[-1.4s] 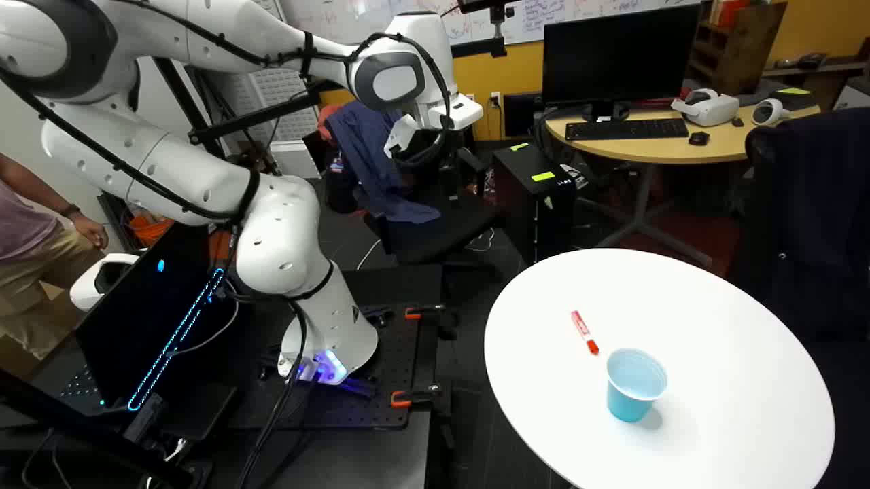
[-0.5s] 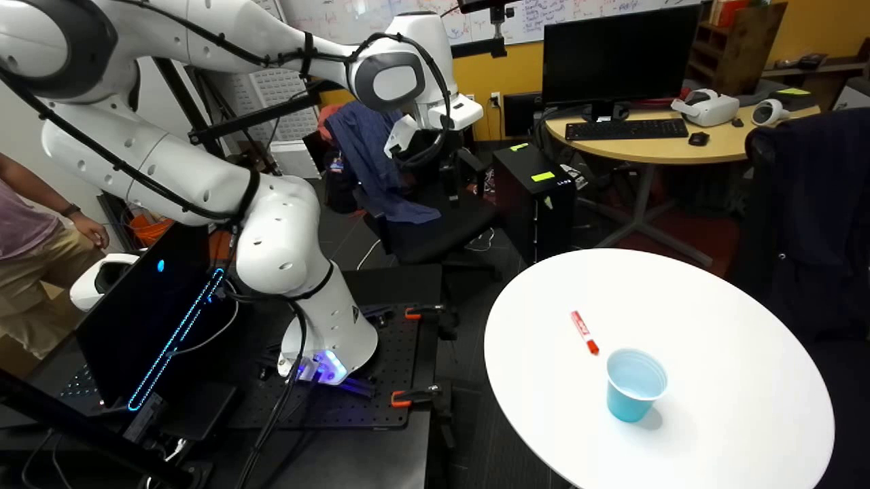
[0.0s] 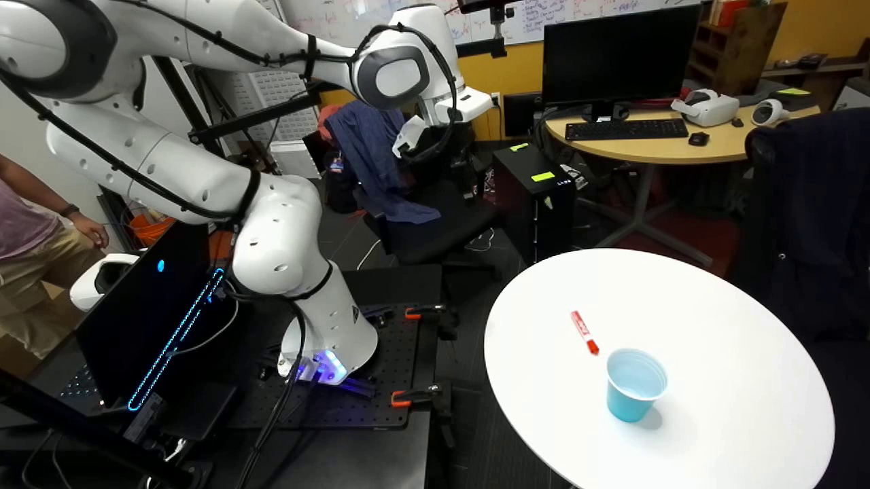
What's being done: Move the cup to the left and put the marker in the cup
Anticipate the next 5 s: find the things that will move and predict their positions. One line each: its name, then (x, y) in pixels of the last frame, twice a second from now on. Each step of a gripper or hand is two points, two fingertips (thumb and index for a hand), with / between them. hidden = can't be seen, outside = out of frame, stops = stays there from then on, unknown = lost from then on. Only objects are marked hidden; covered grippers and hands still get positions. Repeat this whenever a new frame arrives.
human hand on the left: outside outside outside outside outside (14, 286)/(22, 303) (18, 294)/(30, 308) (22, 295)/(37, 308) outside (16, 221)/(31, 236) (17, 240)/(33, 255)
human hand on the right: (90, 238)/(102, 249) (90, 237)/(102, 248) (90, 237)/(102, 248) (90, 235)/(102, 246) (89, 229)/(103, 240) (88, 223)/(103, 234) (86, 221)/(103, 232) (84, 222)/(100, 232) (86, 222)/(102, 233) (98, 216)/(114, 227) (96, 217)/(113, 228)
gripper: (474, 204)/(473, 185) (499, 211)/(502, 188) (520, 230)/(523, 206) (531, 258)/(532, 233) (549, 259)/(545, 237) (580, 259)/(574, 235) (599, 288)/(592, 260) (600, 299)/(593, 271) (604, 301)/(596, 272) (615, 289)/(604, 263) (633, 308)/(622, 280)

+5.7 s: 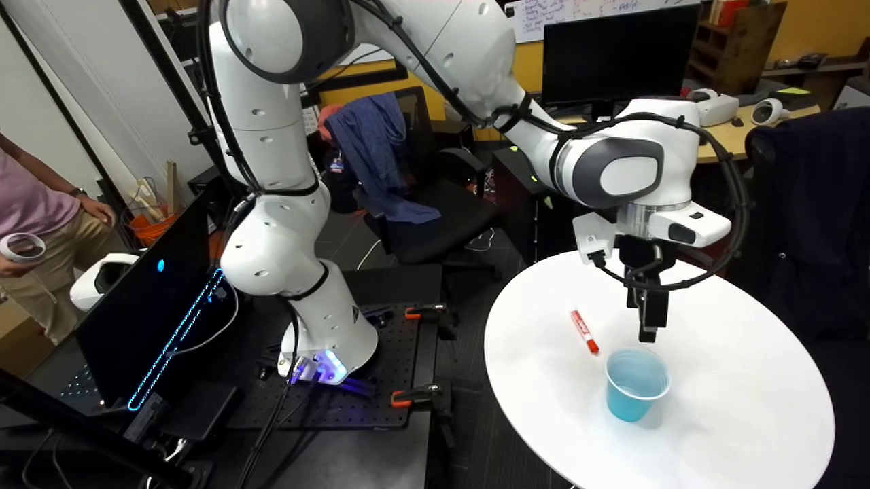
blue plastic cup: (636, 384) (636, 384) (636, 384) (636, 384) (639, 377) (642, 372) (651, 356) (663, 322) (663, 286) (654, 258) (641, 253)
human hand on the left: (22, 251)/(35, 266) (23, 254)/(36, 269) (24, 258)/(33, 276) (22, 263)/(27, 281) (19, 265)/(22, 285) (18, 255)/(26, 273) (26, 233)/(40, 249) (45, 214)/(64, 229) (69, 202)/(89, 214) (84, 198)/(101, 209) (89, 201)/(106, 214)
gripper: (647, 339)/(634, 308) (646, 350)/(631, 317) (638, 355)/(626, 321) (633, 362)/(623, 328) (633, 360)/(629, 345) (636, 354)/(636, 353) (643, 341)/(643, 340) (653, 305)/(652, 304) (651, 272)/(650, 271) (642, 243)/(641, 242) (625, 241)/(625, 241)

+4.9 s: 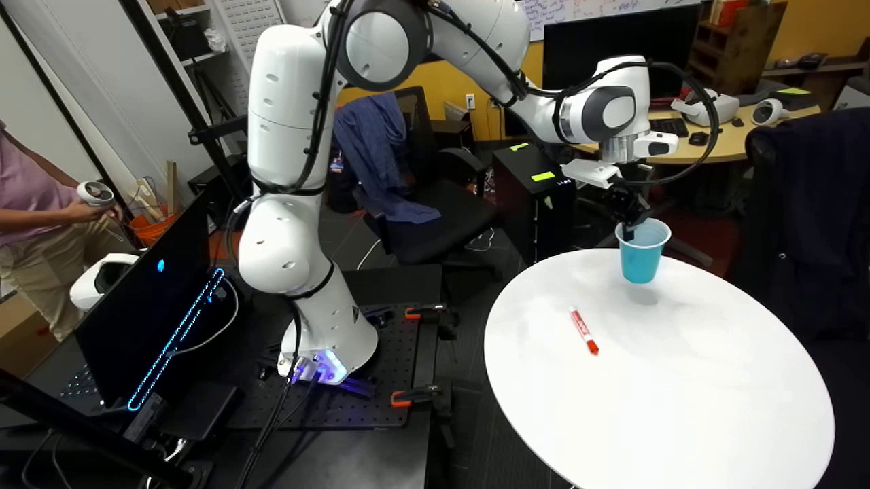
blue plastic cup: (642, 250) (638, 260) (639, 271) (639, 279) stops
human hand on the left: (88, 200)/(106, 212) (89, 206)/(106, 218) (92, 211)/(107, 223) (90, 212)/(105, 224) (75, 205)/(91, 216) (46, 195)/(62, 207) (9, 194)/(23, 211) outside (5, 216)/(18, 228) (11, 208)/(26, 221) (3, 206)/(10, 222)
gripper: (629, 239)/(628, 238) (621, 249)/(620, 248) (625, 259)/(624, 258) (632, 268)/(623, 263) (648, 269)/(622, 257) (653, 262)/(623, 248) (637, 254)/(610, 238) (618, 288)/(585, 267) (614, 322)/(566, 303) (614, 302)/(563, 292) (606, 291)/(557, 284)

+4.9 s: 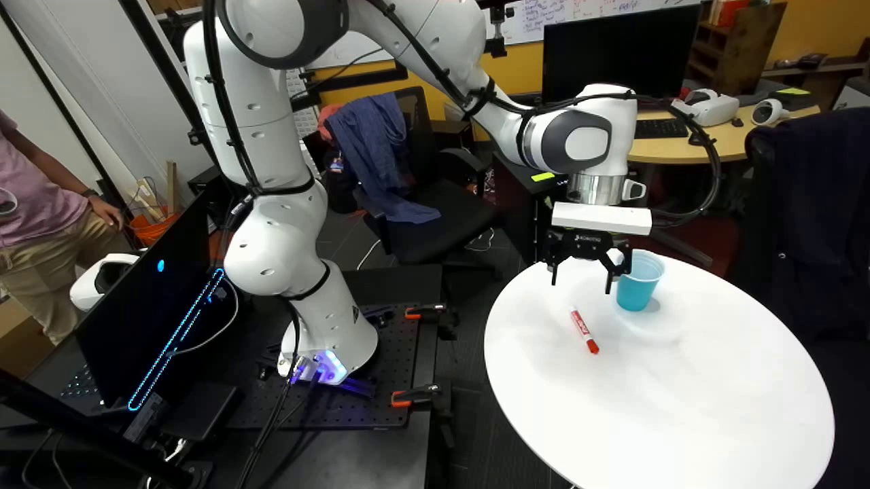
human hand on the left: (1, 206)/(7, 221) (6, 206)/(18, 224) (7, 214)/(21, 230) (8, 223)/(22, 237) (6, 228)/(20, 241) (3, 228)/(15, 242) outside (0, 231)/(7, 245) (2, 232)/(13, 247) stops
gripper: (606, 291)/(557, 284) (606, 292)/(557, 285) (623, 285)/(576, 288) (629, 294)/(585, 302) (628, 303)/(585, 311) (626, 310)/(583, 318) (611, 317)/(570, 324) (602, 325)/(563, 331) (599, 328)/(563, 333) (602, 329)/(566, 334) (600, 332)/(574, 336)

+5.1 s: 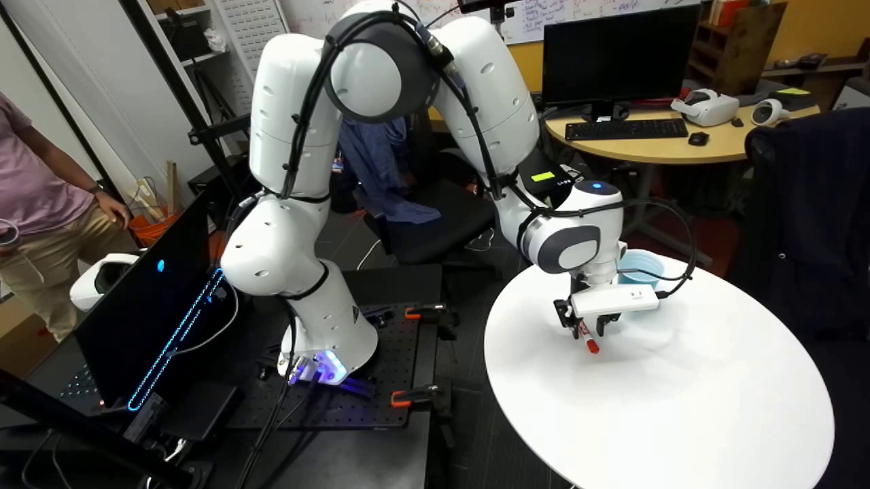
red marker: (583, 330) (589, 330) (590, 324) (592, 307) (601, 282) (614, 264) (631, 259) (647, 261) stops
human hand on the left: (4, 234)/(16, 249) (1, 231)/(8, 246) outside outside outside (42, 191)/(62, 204) (62, 196)/(81, 207) (72, 197)/(89, 208) (76, 194)/(92, 206) (81, 194)/(97, 205) (84, 197)/(101, 206)
gripper: (599, 332)/(577, 336) (593, 334)/(585, 335) (595, 330)/(586, 330) (598, 311)/(588, 311) (608, 290)/(597, 290) (622, 268)/(611, 269) (639, 271)/(628, 272) (658, 270)/(647, 272) (669, 266)/(658, 268) stops

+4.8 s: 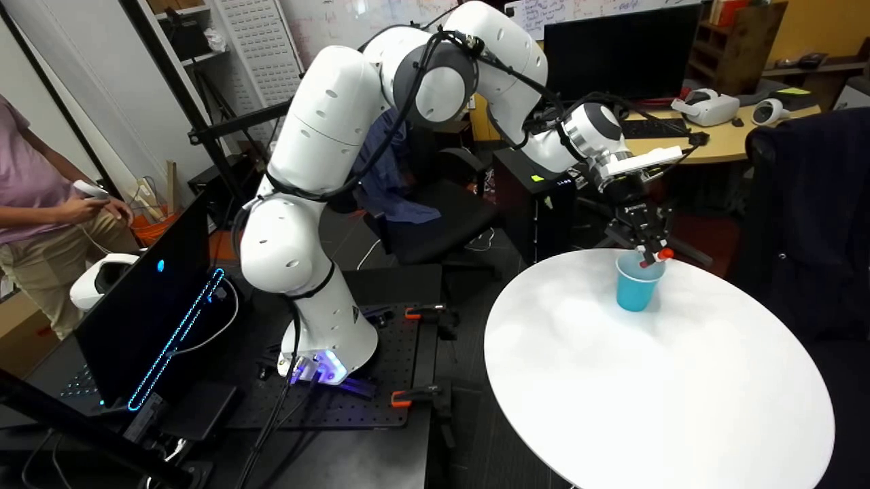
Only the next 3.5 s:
red marker: (652, 259) (652, 263) (651, 267) (649, 271) (644, 276) (639, 282) stops
human hand on the left: (84, 197)/(101, 206) (85, 197)/(101, 206) (85, 197)/(102, 206) (84, 197)/(101, 206) (67, 194)/(84, 205) (50, 191)/(67, 204) (35, 189)/(53, 202) outside
human hand on the right: (113, 213)/(129, 225) (113, 213)/(129, 225) (113, 213)/(129, 225) (113, 213)/(129, 226) (112, 213)/(128, 226) (112, 213)/(127, 226) (110, 215)/(125, 228) (101, 225)/(114, 238)
gripper: (662, 260)/(653, 263) (666, 266)/(656, 268) (666, 272)/(657, 274) (658, 274)/(650, 275) (660, 267)/(637, 270) (670, 253)/(630, 259) (686, 243)/(638, 249) (701, 257)/(645, 264)

